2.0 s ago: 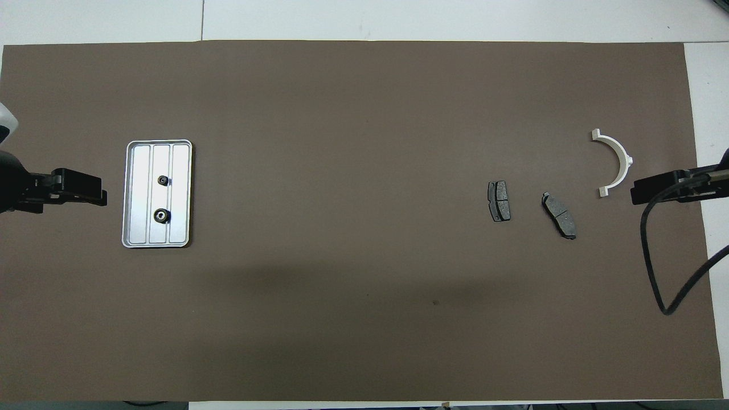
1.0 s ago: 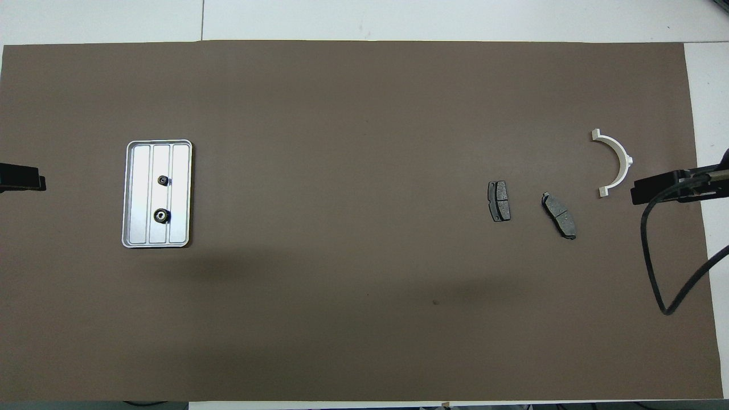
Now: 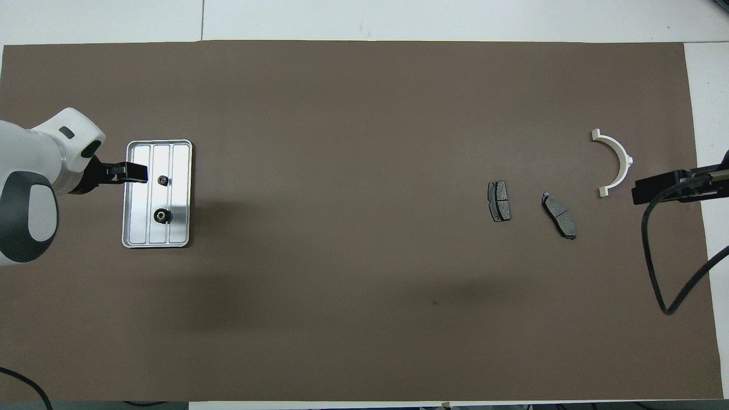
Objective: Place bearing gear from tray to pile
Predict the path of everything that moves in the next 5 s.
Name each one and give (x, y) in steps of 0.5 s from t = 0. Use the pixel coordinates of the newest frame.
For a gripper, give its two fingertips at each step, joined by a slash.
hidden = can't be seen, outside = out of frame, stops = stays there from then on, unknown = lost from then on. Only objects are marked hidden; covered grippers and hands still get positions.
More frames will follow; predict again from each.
larger black bearing gear: (162, 215) (162, 215) (162, 215) (162, 215) (162, 215) (162, 215) (163, 215) (158, 200) (169, 160) (302, 170) (331, 188)
robot's left gripper: (140, 175)/(95, 179) (159, 196)/(117, 201) (168, 200)/(127, 205) (186, 206)/(147, 211) (181, 206)/(141, 212) (178, 207)/(142, 213) (172, 210)/(153, 212) (167, 201)/(153, 204) (166, 143)/(148, 146) (301, 172)/(284, 177) (324, 189)/(309, 194)

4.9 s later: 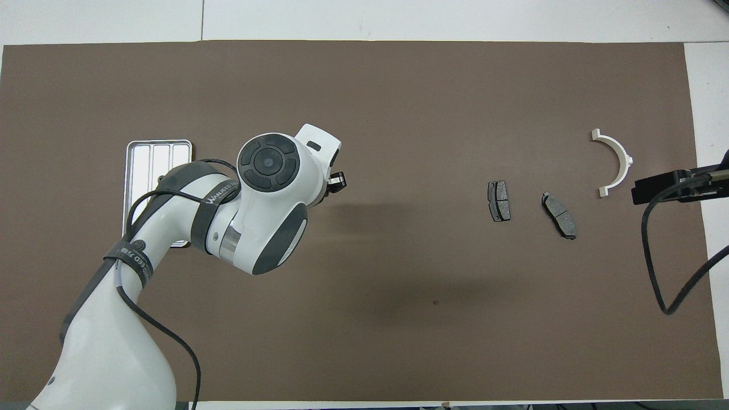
robot's left gripper: (322, 190)/(307, 194) (327, 187)/(313, 192) (325, 187)/(311, 192) (332, 180)/(299, 192) (241, 135)/(204, 144) (165, 122)/(123, 127) (165, 158)/(127, 164) (177, 174)/(144, 179) (164, 172)/(132, 177) (170, 174)/(139, 178) (164, 175)/(148, 178)
robot's right gripper: (708, 189)/(639, 195) (681, 189)/(615, 191) (629, 186)/(570, 187) (585, 186)/(530, 184) (523, 190)/(473, 181) (433, 202)/(391, 184) (364, 205)/(327, 186) (346, 203)/(310, 188) stops

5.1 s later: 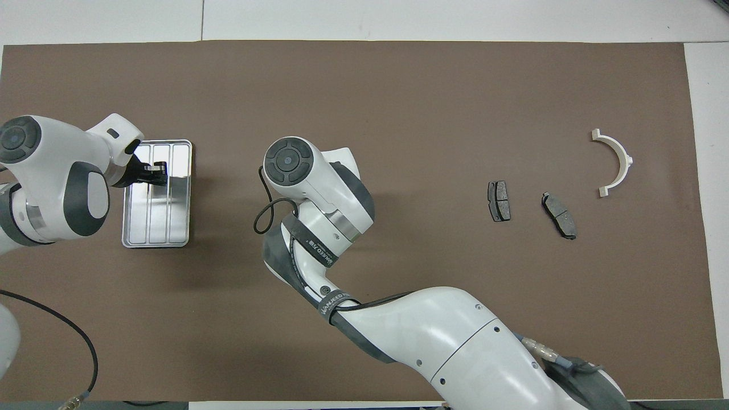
smaller black bearing gear: (160, 180) (156, 170) (140, 134) (226, 146) (309, 171) (321, 184) hidden hidden (313, 194) (313, 194) hidden
robot's left gripper: (161, 176)/(151, 177) (151, 154)/(141, 155) (186, 132)/(175, 134) (232, 145)/(222, 148) (303, 172)/(293, 175) (316, 185)/(307, 188) (317, 187)/(308, 190) (327, 182)/(295, 192) (257, 120)/(217, 134) (69, 63)/(15, 80) (36, 150)/outside
robot's right gripper: (341, 201)/(309, 187) (333, 198)/(315, 189) (338, 196)/(325, 190) (495, 124)/(477, 124) (560, 129)/(545, 131) (554, 135)/(540, 138) (578, 124)/(536, 135) (522, 147)/(474, 148) (464, 172)/(416, 164) (404, 192)/(362, 177) (350, 196)/(314, 177)

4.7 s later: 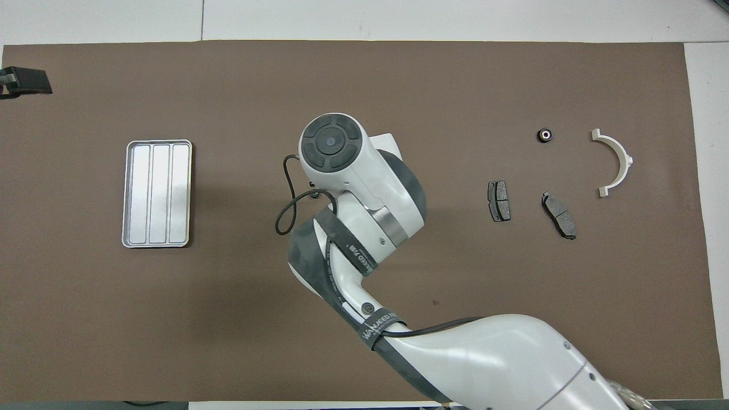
smaller black bearing gear: (313, 194) hidden hidden hidden hidden hidden hidden hidden hidden (503, 139) (503, 139)
robot's left gripper: (32, 97)/outside (50, 163)/outside (119, 160)/(62, 163) (100, 164)/(40, 165) (95, 163)/(34, 163) (89, 163)/(27, 163) (75, 160)/(10, 161) (75, 159)/(10, 160) (74, 158)/(9, 158) (82, 165)/(19, 166) (78, 173)/(13, 174)
robot's right gripper: (368, 200)/(330, 181) (344, 198)/(309, 180) (334, 200)/(299, 184) (330, 198)/(304, 186) (321, 194)/(313, 190) (434, 133)/(423, 132) (508, 124)/(497, 125) (510, 137)/(500, 137) (523, 135)/(493, 137) (543, 130)/(504, 132) (562, 122)/(519, 123)

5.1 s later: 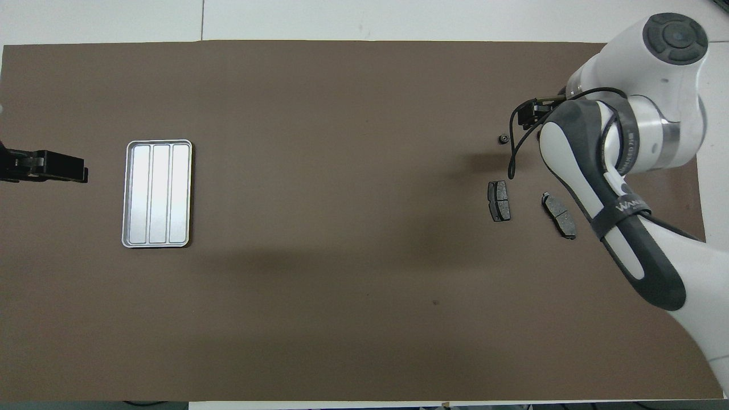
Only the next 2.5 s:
robot's right gripper: (571, 124)/(527, 125) (662, 156)/(598, 156) (695, 206)/(624, 205) stops

